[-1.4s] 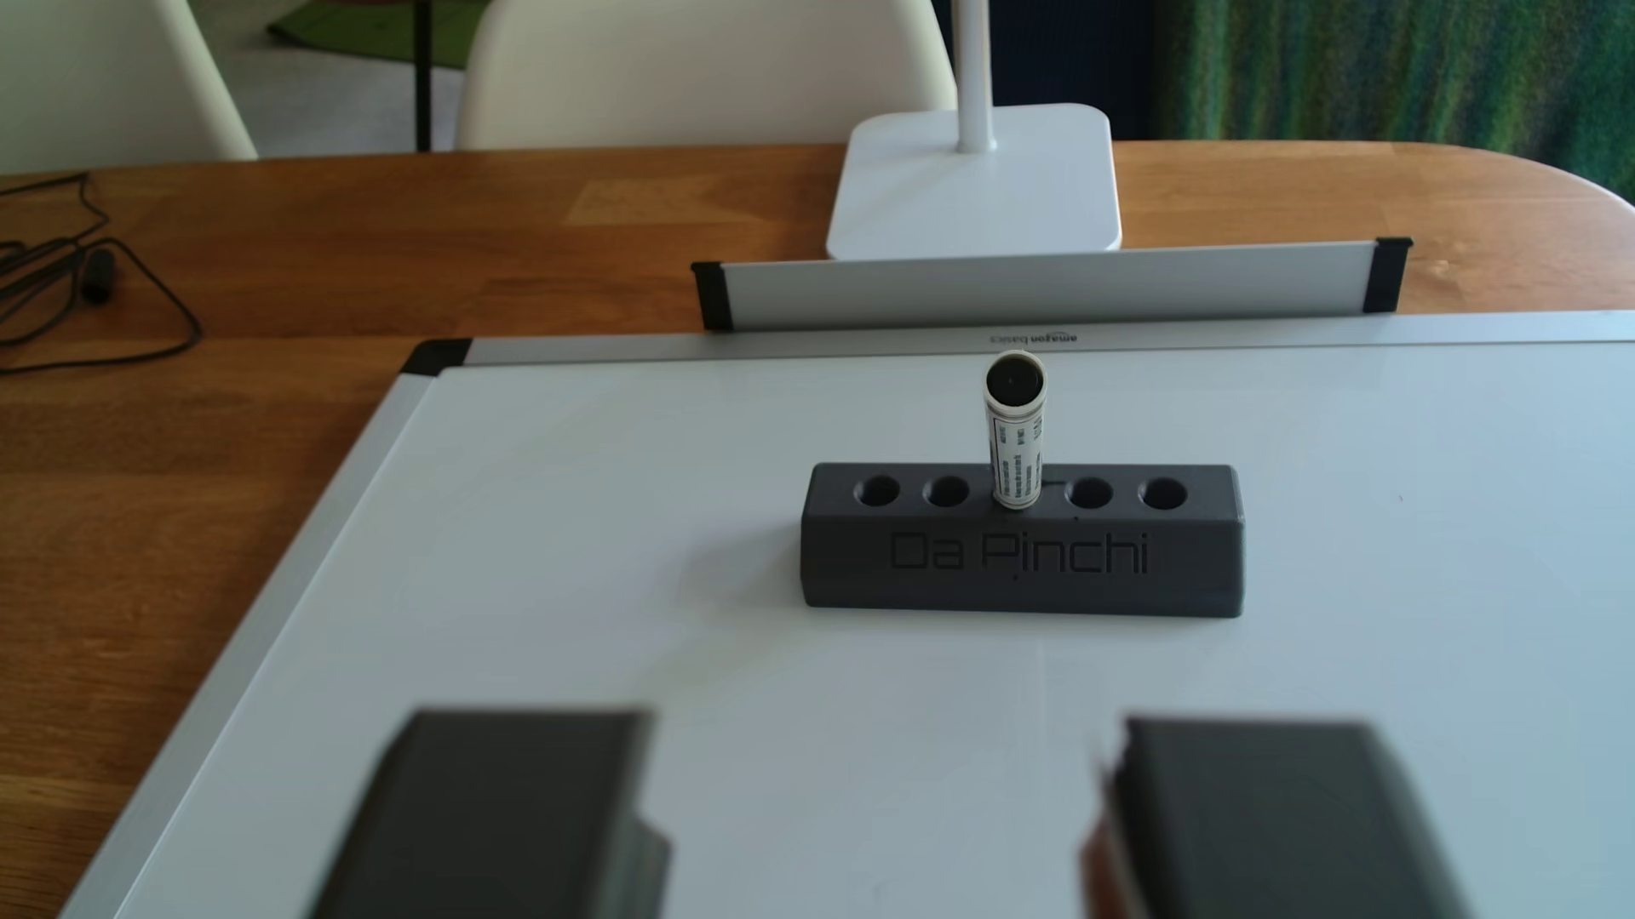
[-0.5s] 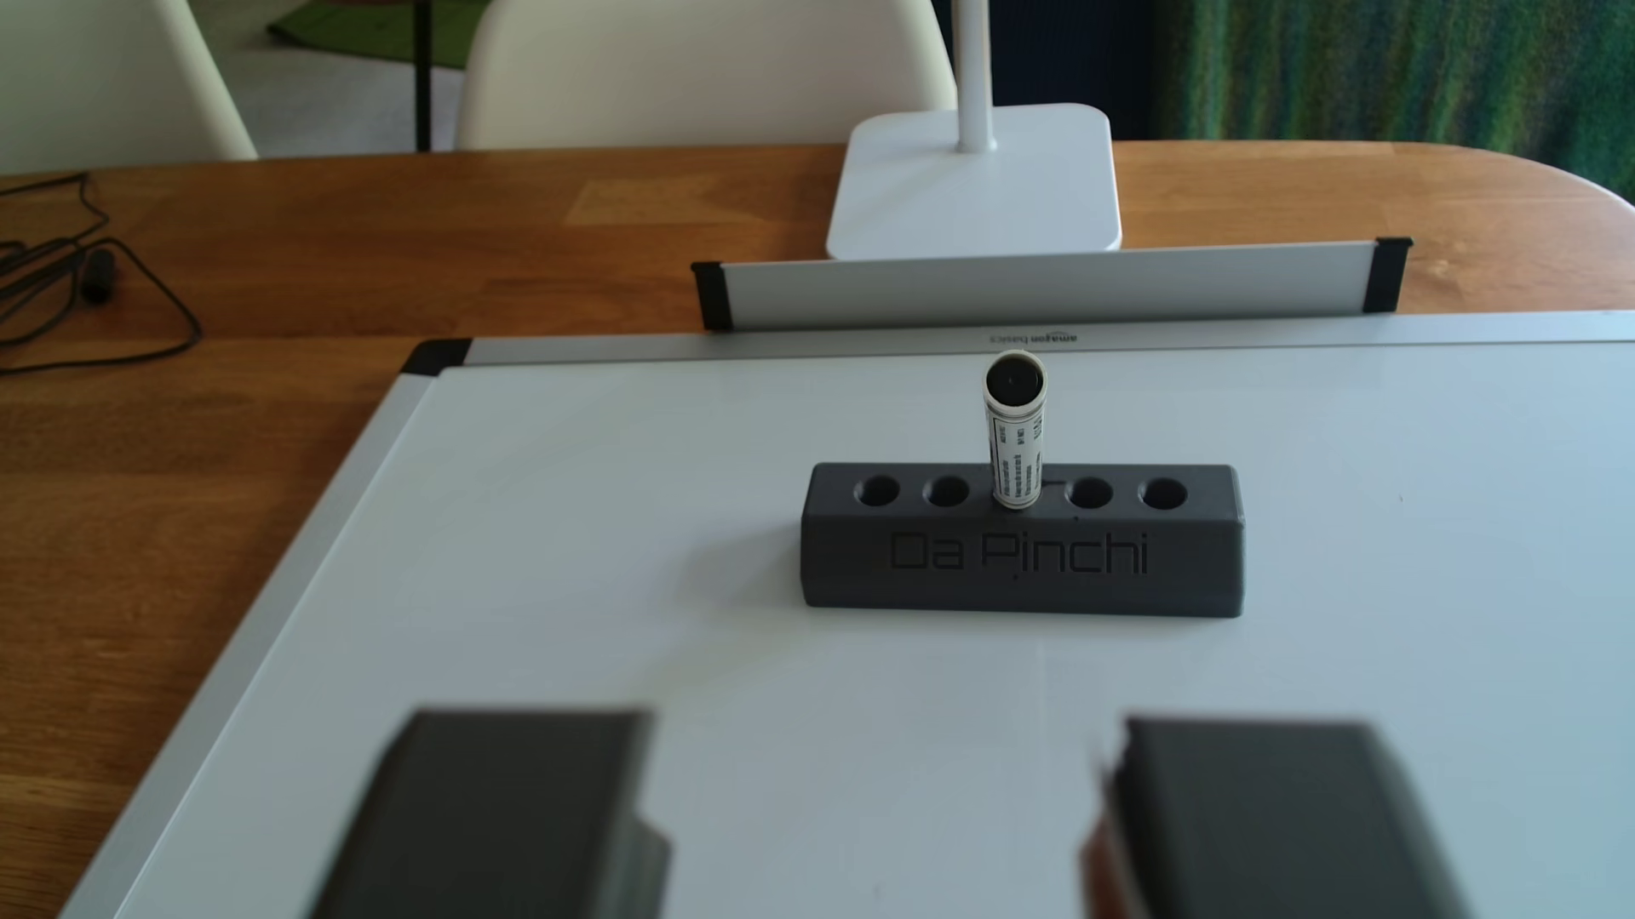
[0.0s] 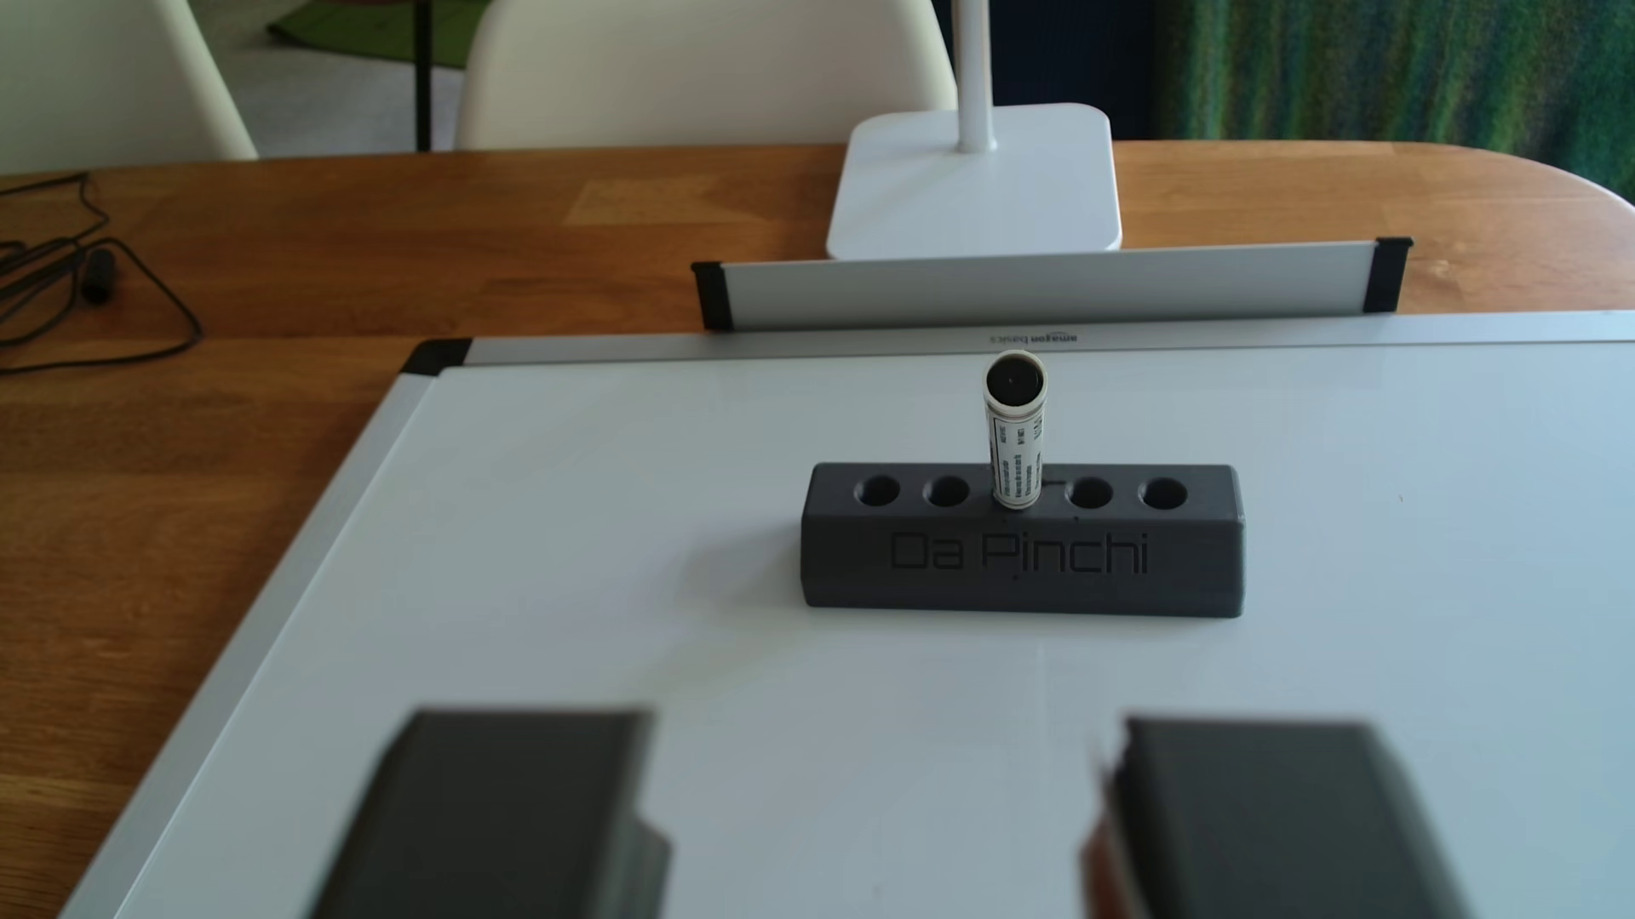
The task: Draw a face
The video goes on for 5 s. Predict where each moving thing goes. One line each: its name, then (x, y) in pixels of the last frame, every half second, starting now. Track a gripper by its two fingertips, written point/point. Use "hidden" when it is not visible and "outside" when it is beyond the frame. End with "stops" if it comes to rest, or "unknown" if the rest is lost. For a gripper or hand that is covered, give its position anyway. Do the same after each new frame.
whiteboard marker: (1017, 434) (960, 402) (904, 370) (854, 396) (830, 651) (838, 712) (834, 711) (801, 668) (796, 605) (848, 577) (842, 608)

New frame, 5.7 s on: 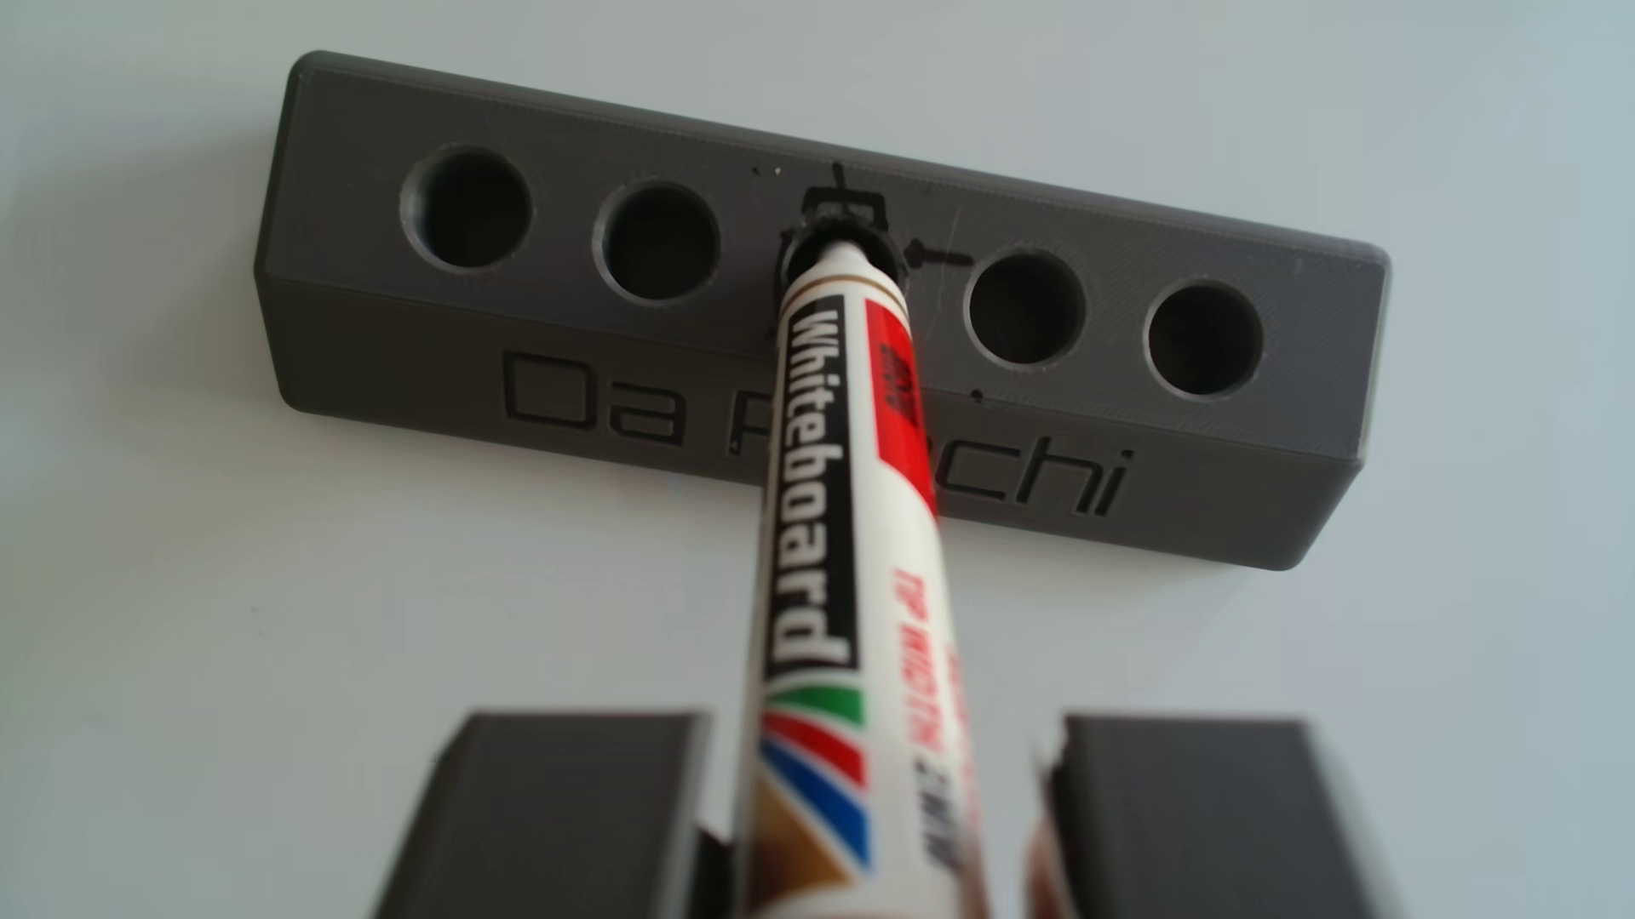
whiteboard marker: (853, 615) (855, 585) (858, 567) (863, 567) (869, 567) stops
gripper: (695, 717)/(1073, 720) (709, 717)/(1062, 720) (722, 717)/(1051, 719) (731, 717)/(1042, 719) (740, 717)/(1033, 718) stops

